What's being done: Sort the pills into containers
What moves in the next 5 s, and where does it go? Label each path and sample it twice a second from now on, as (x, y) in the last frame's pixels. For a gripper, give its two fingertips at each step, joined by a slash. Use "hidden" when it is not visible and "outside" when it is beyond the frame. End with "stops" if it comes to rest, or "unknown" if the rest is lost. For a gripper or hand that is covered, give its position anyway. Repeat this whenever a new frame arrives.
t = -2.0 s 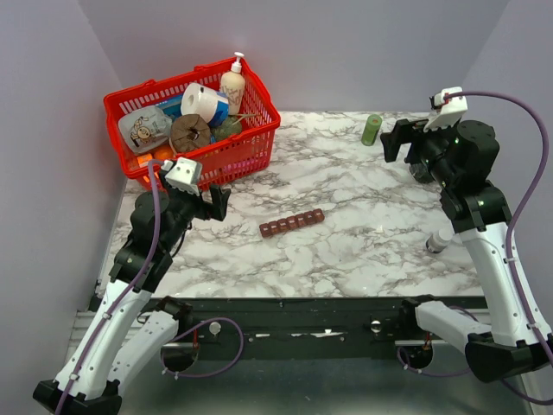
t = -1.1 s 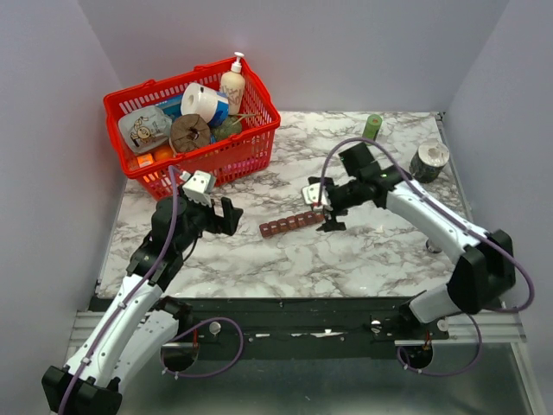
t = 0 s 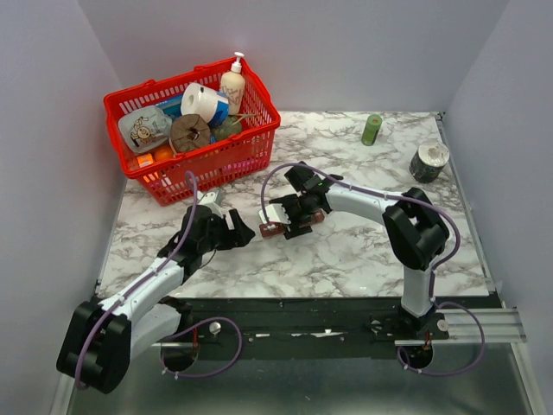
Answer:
robot's left gripper: (233, 234)/(253, 232) (235, 223)/(255, 225) (240, 213)/(256, 235) (252, 227)/(259, 251) (261, 229)/(264, 252) (264, 220)/(267, 243) (263, 220)/(266, 240) (265, 226)/(266, 237) stops
robot's right gripper: (291, 235)/(281, 214) (308, 230)/(300, 208) (316, 228)/(307, 210) (314, 226)/(308, 213) stops

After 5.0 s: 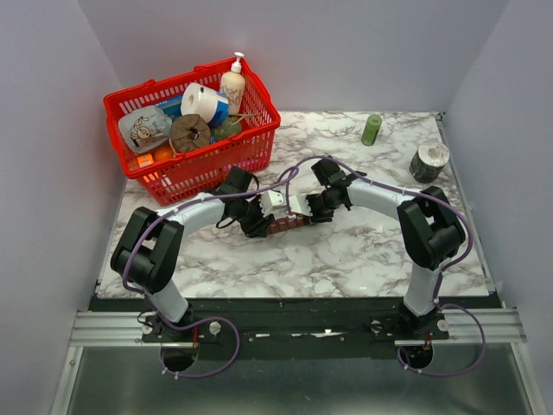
robot's left gripper: (264, 225)/(267, 235) (265, 226)/(268, 236) (265, 227)/(268, 236) (264, 230)/(268, 237) (259, 230)/(268, 240) (252, 221)/(264, 234) (267, 234)/(270, 238) (264, 232)/(273, 241) (255, 223)/(265, 239) (257, 221)/(265, 240) (256, 218)/(264, 235)

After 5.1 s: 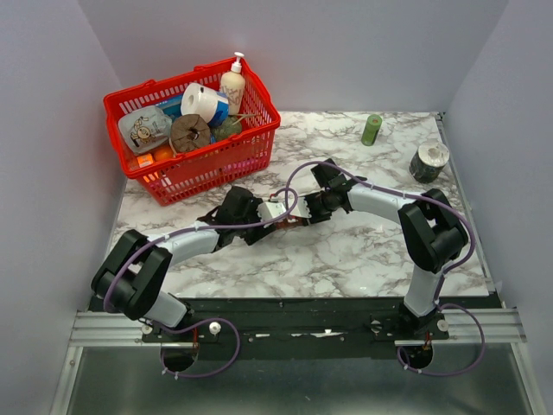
dark red weekly pill organizer: (290, 220) (290, 220) (290, 219) (289, 219) (289, 219) (289, 219) (292, 223) (296, 229) stops
robot's left gripper: (258, 218)/(265, 233) (257, 219)/(264, 232) (256, 219)/(261, 228) (253, 214)/(259, 222) (252, 200)/(258, 207) (251, 202)/(259, 209) (249, 202)/(260, 211) (247, 192)/(261, 203) (222, 174)/(249, 192) (203, 184)/(233, 198) (207, 183)/(236, 198)
robot's right gripper: (311, 220)/(307, 208) (311, 220)/(307, 208) (311, 220)/(307, 208) (310, 219)/(306, 207) (310, 218)/(306, 207) (310, 218)/(306, 207) (310, 218)/(306, 207) (315, 224)/(310, 213) (329, 240)/(319, 218) (346, 149)/(362, 126) (362, 120)/(387, 115)

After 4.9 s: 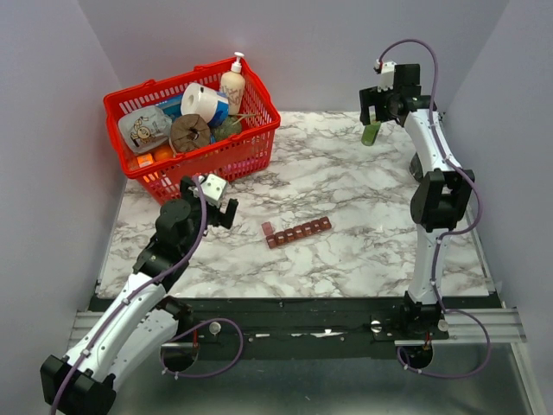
green pill bottle: (372, 130) (372, 130) (371, 132) (361, 165) (347, 231) (347, 241) (347, 245) (347, 245) (347, 243) (343, 237) (335, 222)
robot's left gripper: (206, 183)/(235, 198) (208, 183)/(236, 198) (215, 184)/(242, 200) (249, 194)/(267, 215) (283, 213)/(295, 239) (309, 232)/(316, 262) (340, 222)/(341, 252) (352, 231)/(349, 259) (354, 237)/(352, 254) (345, 220)/(351, 236) (328, 209)/(339, 219)
robot's right gripper: (362, 119)/(387, 113) (364, 123)/(386, 120) (367, 123)/(381, 121) (360, 151)/(370, 141) (349, 235)/(351, 220) (349, 254)/(349, 227) (369, 237)/(377, 210) (371, 237)/(380, 210) (371, 239)/(379, 213) (363, 249)/(364, 219) (342, 245)/(337, 215)

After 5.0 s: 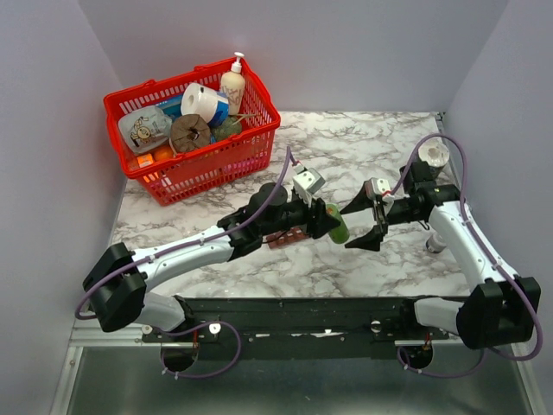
green pill bottle: (335, 223) (331, 210) (330, 208) (328, 219) (320, 237) (317, 237) (318, 221) (319, 217) (315, 235) (314, 242) (313, 239)
robot's left gripper: (329, 209)/(340, 220) (324, 197)/(336, 206) (322, 196)/(334, 204) (306, 186)/(323, 204) (305, 215)/(305, 248) (312, 227)/(312, 243) (306, 215)/(315, 221) (299, 209)/(321, 204) (283, 226)/(290, 260) (299, 223)/(301, 257) (310, 234)/(311, 247)
robot's right gripper: (345, 244)/(340, 213) (329, 232)/(330, 208) (325, 227)/(324, 212) (325, 235)/(323, 219) (320, 253)/(314, 235) (318, 255)/(312, 238) (317, 239)/(317, 222) (315, 230)/(318, 213) (318, 251)/(312, 233) (317, 260)/(310, 243) (317, 260)/(310, 243)

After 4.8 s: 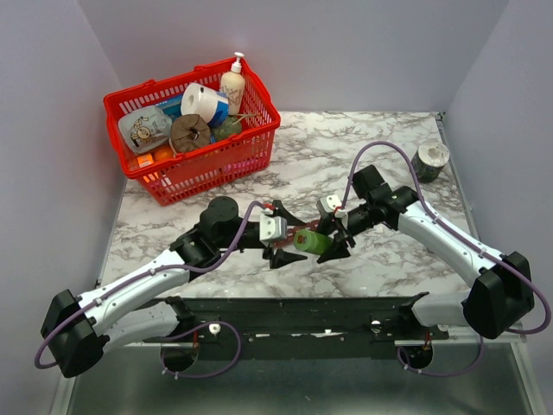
green pill bottle: (314, 243) (312, 233) (310, 226) (310, 233) (312, 244) (312, 246) (311, 239) (310, 233) (311, 236) (312, 241) (313, 244)
robot's left gripper: (307, 225)/(308, 256) (301, 223)/(310, 234) (295, 222)/(307, 215) (273, 206)/(292, 223) (294, 227)/(296, 263) (304, 232)/(304, 256) (302, 231)/(308, 246) (294, 227)/(307, 223) (283, 221)/(298, 237) (289, 219)/(294, 252) (308, 227)/(308, 253)
robot's right gripper: (317, 260)/(309, 243) (313, 250)/(310, 233) (310, 241)/(312, 225) (312, 251)/(311, 234) (316, 262)/(311, 246) (317, 264)/(311, 248) (316, 260)/(311, 244) (313, 247)/(313, 231) (314, 250)/(312, 234) (316, 261)/(312, 245) (317, 262)/(312, 246)

